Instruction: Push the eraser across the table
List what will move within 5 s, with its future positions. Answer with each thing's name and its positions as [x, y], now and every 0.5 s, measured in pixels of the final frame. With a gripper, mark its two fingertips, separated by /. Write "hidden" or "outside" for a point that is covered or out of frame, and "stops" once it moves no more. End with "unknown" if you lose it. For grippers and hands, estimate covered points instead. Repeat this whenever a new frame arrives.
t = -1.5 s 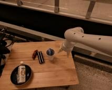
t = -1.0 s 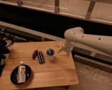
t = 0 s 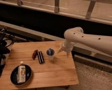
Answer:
robot's right gripper: [58, 53]/[68, 57] [58, 53]/[68, 57] [58, 53]/[68, 57] [57, 52]/[60, 53] [54, 52]/[55, 52] [53, 52]/[54, 52] [50, 52]/[55, 53] [49, 53]/[55, 53] [51, 51]/[52, 52] [48, 46]/[49, 46] [39, 50]/[40, 50]

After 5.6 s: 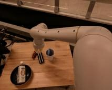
black and white striped eraser: [41, 57] [41, 57] [41, 57] [41, 57] [41, 57] [41, 57] [41, 57] [40, 57] [39, 58] [39, 58] [38, 58]
small dark red object: [35, 55] [35, 55] [35, 55] [35, 55] [35, 55] [35, 55] [35, 55] [34, 55] [33, 55] [32, 55] [31, 56]
robot's right gripper: [38, 53]/[39, 53] [38, 54]/[39, 54] [37, 53]/[38, 53] [39, 52]/[40, 52] [39, 54]/[39, 54] [39, 53]/[40, 53] [40, 53]/[41, 53] [42, 54]/[42, 54] [44, 55]/[45, 55] [43, 55]/[44, 55] [42, 55]/[43, 55]

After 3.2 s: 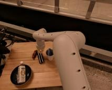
black and white striped eraser: [41, 57] [40, 58] [39, 58] [38, 58] [37, 58] [37, 59] [36, 59] [35, 59] [34, 59] [33, 60] [32, 60]
small dark red object: [35, 55] [34, 55] [33, 55] [32, 55] [31, 56] [30, 56] [29, 56] [28, 56] [27, 57] [26, 57] [25, 57]
robot's right gripper: [41, 53]/[41, 53] [43, 54]/[43, 54] [43, 55]/[44, 55] [44, 55]/[44, 55] [43, 55]/[43, 55] [43, 55]/[43, 55] [43, 56]/[44, 56] [41, 56]/[41, 56] [37, 56]/[38, 56] [36, 56]/[36, 56] [34, 57]/[35, 57]

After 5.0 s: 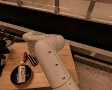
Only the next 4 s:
robot's right gripper: [34, 57]/[35, 57] [32, 58]/[32, 58] [31, 58]/[31, 58] [30, 58]/[30, 58] [29, 57]/[30, 57] [29, 57]/[30, 57] [32, 54]/[33, 54] [33, 56]/[34, 56] [34, 57]/[34, 57]

